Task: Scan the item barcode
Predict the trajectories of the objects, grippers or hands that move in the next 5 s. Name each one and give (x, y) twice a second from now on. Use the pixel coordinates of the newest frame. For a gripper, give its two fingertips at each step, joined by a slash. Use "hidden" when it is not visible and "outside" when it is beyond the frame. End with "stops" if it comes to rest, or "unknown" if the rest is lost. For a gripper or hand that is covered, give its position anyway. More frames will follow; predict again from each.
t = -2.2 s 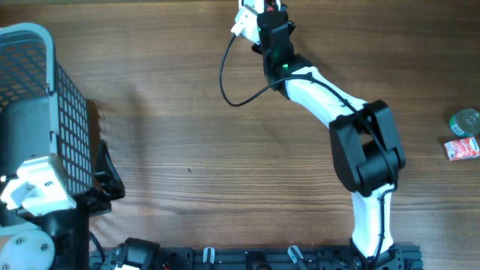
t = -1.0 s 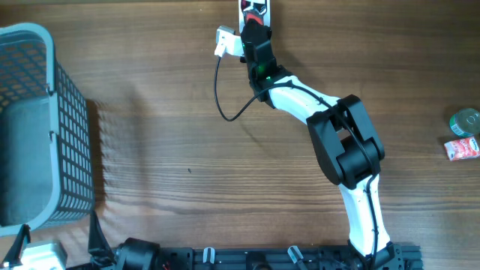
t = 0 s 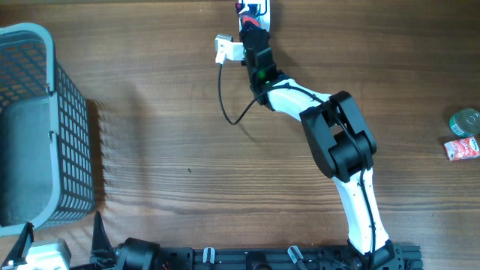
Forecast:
black and red snack packet: (249, 15) hidden hidden hidden hidden (436, 110) (430, 108) stops
robot's left gripper: (32, 222)/(96, 211) (31, 221)/(95, 210) (30, 209)/(99, 204) (44, 205)/(112, 206) (46, 204)/(114, 207) (46, 204)/(113, 206) (34, 233)/(105, 227) (50, 241)/(122, 239) (46, 241)/(117, 241) (53, 241)/(121, 242) (61, 242)/(126, 245)
robot's right gripper: (248, 27)/(249, 22) (248, 23)/(249, 18) (309, 21)/(315, 16) (429, 50)/(437, 51) (436, 92)/(443, 94) (419, 94)/(455, 105) (413, 83)/(449, 95) (400, 57)/(453, 57) (407, 214)/(477, 210) (380, 209)/(435, 202) (368, 141)/(411, 137)

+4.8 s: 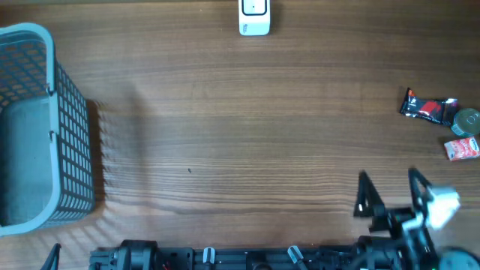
robot's left gripper: (61, 242)/(126, 245) (64, 243)/(128, 246) (68, 244)/(130, 248) (73, 246)/(134, 251) (76, 247)/(135, 252) (78, 248)/(137, 254) (78, 248)/(137, 254) (81, 250)/(138, 256) (91, 162)/(153, 176) (143, 133)/(186, 148) (136, 139)/(177, 148)
robot's right gripper: (363, 166)/(408, 162) (339, 140)/(384, 127) (331, 146)/(371, 134) (327, 150)/(365, 139) (323, 157)/(358, 147) (334, 145)/(375, 132) stops

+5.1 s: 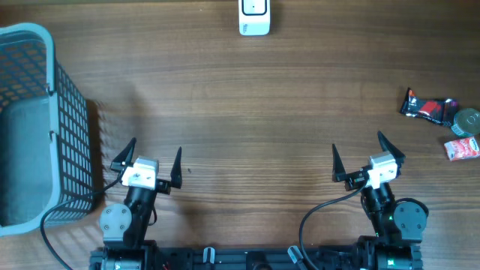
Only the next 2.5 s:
robot's right gripper: (334, 144)/(376, 132) (334, 144)/(376, 132) (335, 144)/(377, 132) (353, 136)/(392, 137) (359, 135)/(398, 138) (359, 135)/(398, 138)

